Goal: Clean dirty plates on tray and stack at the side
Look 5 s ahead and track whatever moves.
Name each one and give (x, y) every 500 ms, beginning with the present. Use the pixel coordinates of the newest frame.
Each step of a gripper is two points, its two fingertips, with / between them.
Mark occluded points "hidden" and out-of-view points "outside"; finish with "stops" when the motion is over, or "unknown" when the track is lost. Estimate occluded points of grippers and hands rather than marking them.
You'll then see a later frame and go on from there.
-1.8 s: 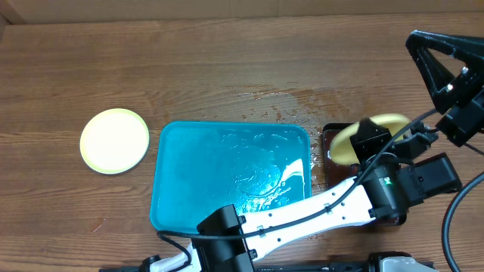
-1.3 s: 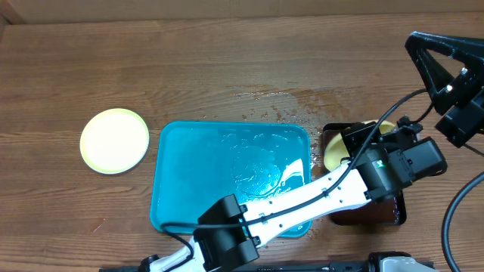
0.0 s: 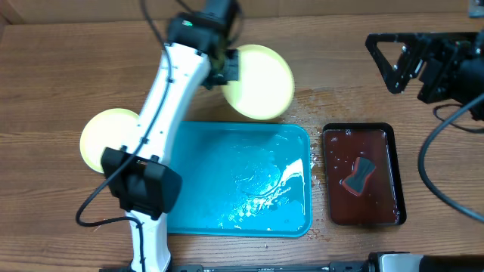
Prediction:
pale yellow plate: (258, 82) (206, 84) (138, 120) (114, 140) stops
robot's left gripper: (223, 78)/(223, 78) (170, 96)/(171, 96) (118, 151)/(119, 151) (92, 172)/(92, 172) (96, 171)/(105, 152) (101, 140)/(127, 115) (84, 97)/(132, 90) (56, 162)/(128, 166) (57, 204)/(135, 209) (79, 216)/(147, 222) (96, 232)/(157, 238)
robot's right gripper: (367, 40)/(411, 39) (369, 41)/(413, 54) (349, 49)/(392, 62) (335, 55)/(378, 65) (335, 55)/(378, 65) (335, 38)/(380, 43) (386, 49)/(451, 32) (468, 154)/outside (459, 184)/outside (438, 169)/outside (438, 169)/outside

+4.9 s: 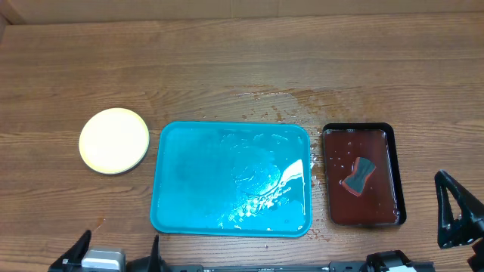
robot's left gripper: (92, 229)/(155, 234) (105, 245)/(164, 251) stops
robot's right gripper: (438, 169)/outside (438, 169)/outside (435, 173)/outside (433, 172)/outside (439, 191)/outside (381, 178)/(434, 158) (357, 165)/(404, 145) (349, 161)/(394, 140) (349, 157)/(393, 140) (345, 155)/(383, 148) (345, 155)/(382, 150)

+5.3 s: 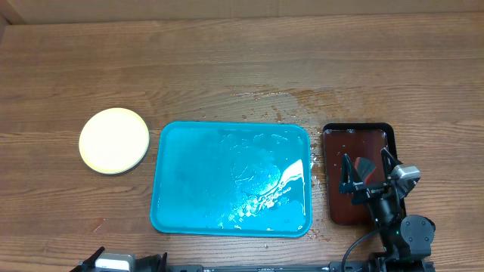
robot's left gripper: (106, 246)/(164, 252) (106, 246)/(164, 252) (102, 245)/(161, 249) (56, 190)/(134, 199) (77, 160)/(155, 172) (128, 161)/(184, 174) (146, 155)/(195, 170) (149, 148)/(194, 164) (142, 156)/(181, 159) stops

